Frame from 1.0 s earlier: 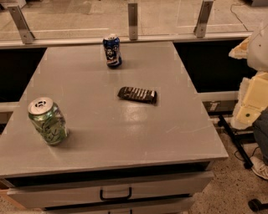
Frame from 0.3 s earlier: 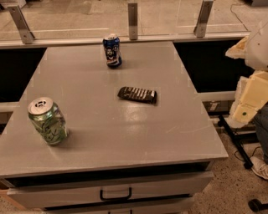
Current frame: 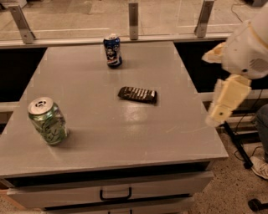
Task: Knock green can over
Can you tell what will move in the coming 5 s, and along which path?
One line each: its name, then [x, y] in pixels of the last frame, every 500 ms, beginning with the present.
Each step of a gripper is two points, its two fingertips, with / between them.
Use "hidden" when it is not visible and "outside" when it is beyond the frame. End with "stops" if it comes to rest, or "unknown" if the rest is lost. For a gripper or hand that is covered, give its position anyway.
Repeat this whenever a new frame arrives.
green soda can: [48, 121] [48, 121] [48, 121] [48, 121] [48, 121] [48, 121] [48, 121] [48, 120] [49, 117] [66, 107] [78, 100]
robot gripper: [209, 124]/[203, 58] [168, 129]/[161, 63] [147, 132]/[142, 67] [137, 135]/[135, 71] [127, 138]/[127, 74] [99, 140]/[104, 79] [70, 142]/[82, 84] [47, 140]/[62, 92] [33, 132]/[49, 103] [51, 120]/[67, 95] [67, 114]/[79, 91]

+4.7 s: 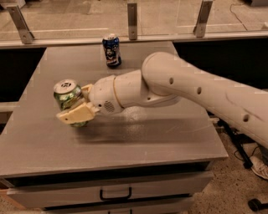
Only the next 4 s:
green soda can: [71, 103] [81, 99] [91, 94] [98, 91] [99, 92] [90, 103] [79, 104] [73, 101] [74, 101]
robot gripper: [58, 116]/[73, 92] [71, 114]/[82, 90] [84, 111]/[91, 88] [93, 110]/[98, 87] [94, 111]/[99, 88] [84, 116]/[93, 86] [80, 116]/[93, 83] [92, 112]/[108, 74] [130, 102]/[147, 53]

